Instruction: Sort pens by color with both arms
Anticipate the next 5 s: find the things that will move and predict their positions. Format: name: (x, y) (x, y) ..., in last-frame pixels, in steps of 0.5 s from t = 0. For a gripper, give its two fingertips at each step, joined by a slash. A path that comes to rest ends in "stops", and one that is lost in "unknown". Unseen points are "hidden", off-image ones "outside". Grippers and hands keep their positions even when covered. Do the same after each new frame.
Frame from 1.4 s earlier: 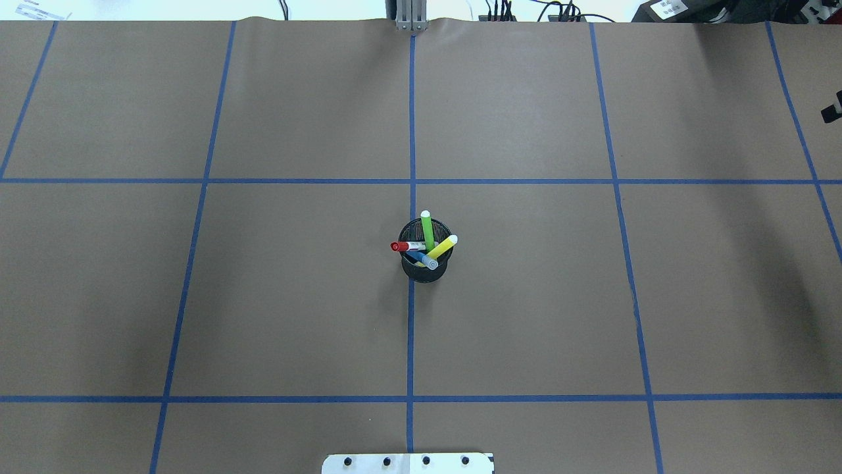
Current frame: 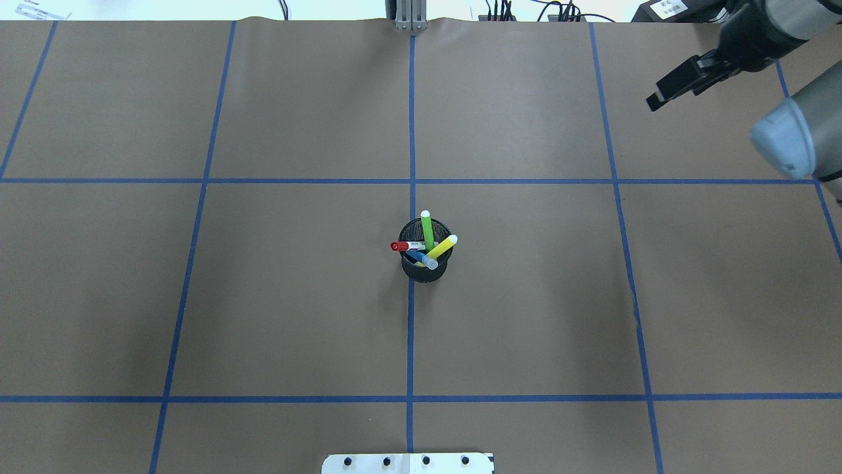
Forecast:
robot's right gripper: (636, 110)/(676, 95) (536, 165)/(580, 146) (461, 211)/(512, 196) (414, 227)/(470, 220) (407, 252)/(459, 245) (399, 265)/(443, 257) (395, 269)/(435, 255) (402, 269)/(440, 253) (406, 264)/(440, 250) (409, 263)/(437, 251) (409, 267)/(437, 256)

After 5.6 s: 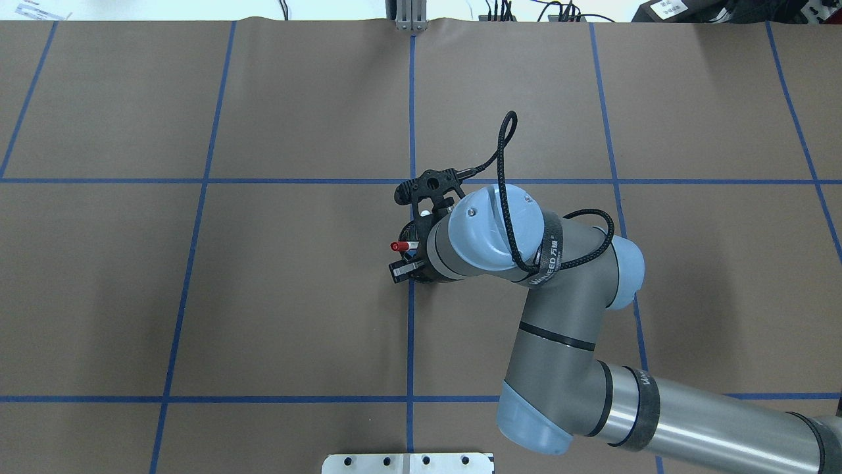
blue pen: (420, 257) (420, 257) (420, 257) (421, 253) (425, 242) (444, 219) hidden hidden hidden hidden hidden
robot's left gripper: outside outside outside outside outside outside outside/(18, 80) (85, 96)/(135, 94) (172, 123)/(220, 116) (205, 130)/(254, 121) (213, 131)/(261, 122)
robot's right gripper: (410, 269)/(433, 261) (414, 267)/(430, 262) (418, 264)/(429, 261) (418, 261)/(427, 258) (423, 247)/(433, 244) (449, 222)/(460, 220) (466, 189)/(477, 188) (461, 133)/(472, 132) (460, 127)/(470, 125) (458, 125)/(467, 124) (447, 134)/(456, 133)

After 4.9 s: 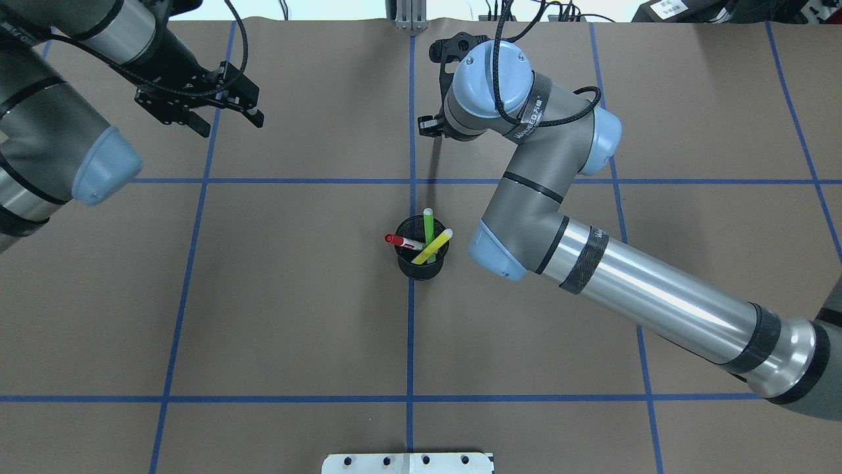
robot's left gripper: (211, 132)/(260, 123) (218, 131)/(267, 122) (260, 143)/(310, 135) (296, 173)/(343, 167) (332, 215)/(377, 210) (370, 235)/(412, 231) (380, 237)/(417, 234) (389, 238)/(408, 237) (389, 240)/(406, 238) (392, 240)/(403, 239) (397, 244)/(407, 244)
robot's right gripper: (448, 131)/(457, 130) (438, 147)/(465, 144) (465, 160)/(513, 156) (503, 156)/(558, 152) (519, 145)/(576, 141) stops

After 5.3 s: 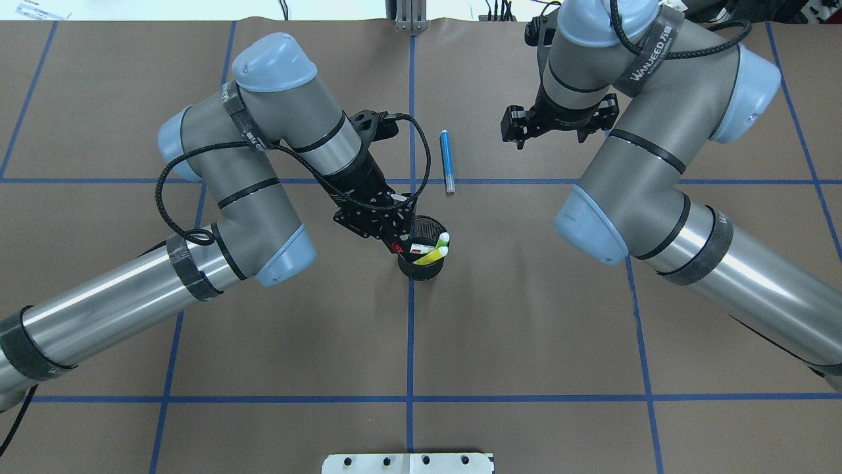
white marker with red cap: (416, 248) (389, 185) (396, 149) (405, 117) (418, 114) (414, 119) (417, 132) (423, 152) (428, 166) stops
green pen: (435, 249) (423, 238) stops
robot's left gripper: (395, 244)/(405, 243) (368, 186)/(378, 184) (356, 128)/(366, 124) (392, 110)/(402, 106) (415, 116)/(425, 111) (411, 120)/(421, 116) (412, 133)/(422, 130) (414, 144)/(429, 141) (403, 134)/(430, 129) (340, 103)/(366, 99) (277, 109)/(301, 107)
robot's right gripper: (521, 144)/(576, 138) (520, 144)/(576, 138) (520, 146)/(576, 139) (520, 146)/(575, 139) (519, 146)/(575, 139) (519, 146)/(575, 139) (519, 146)/(575, 140) (519, 146)/(575, 139) (517, 144)/(573, 137) (494, 138)/(549, 136) (439, 149)/(491, 144)

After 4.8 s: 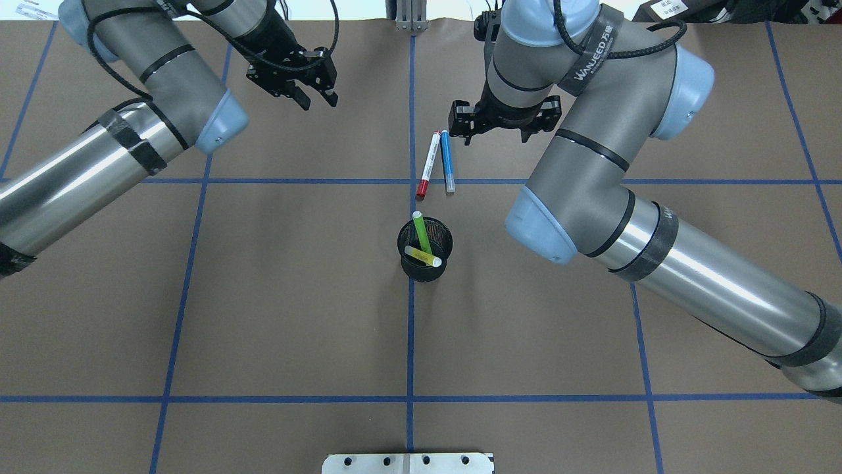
robot's left gripper: (309, 105)/(334, 102) (250, 109)/(272, 108) (213, 117)/(235, 117) (207, 115)/(228, 115) stops
robot's right gripper: (468, 140)/(521, 137) (415, 164)/(464, 154) (398, 189)/(444, 175) (387, 198)/(429, 183) (390, 203)/(427, 190) (406, 211)/(441, 199) (405, 217)/(438, 206) (405, 219)/(434, 210) (408, 218)/(429, 211) stops

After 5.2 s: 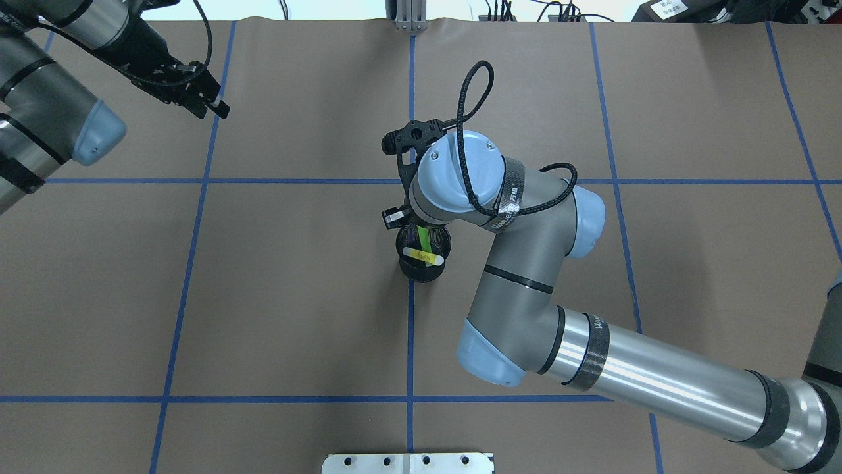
green pen: (425, 238) (425, 238) (425, 224) (426, 184) hidden hidden hidden hidden hidden hidden (410, 172)
robot's left gripper: (206, 114)/(227, 114) (207, 116)/(228, 116) (209, 116)/(229, 115) (211, 114)/(232, 114) (211, 116)/(232, 116) (212, 118)/(233, 118) (212, 119)/(233, 119) (216, 121)/(237, 121) (218, 122)/(239, 122) (220, 123)/(241, 123) (237, 132)/(261, 128)
robot's right gripper: (412, 216)/(423, 213) (413, 216)/(423, 213) (412, 193)/(423, 190) (413, 150)/(424, 147) (387, 111)/(398, 110) (397, 114)/(408, 113) (403, 134)/(412, 133) (393, 132)/(403, 132) (387, 136)/(397, 136) (383, 138)/(402, 136) (398, 128)/(435, 123)

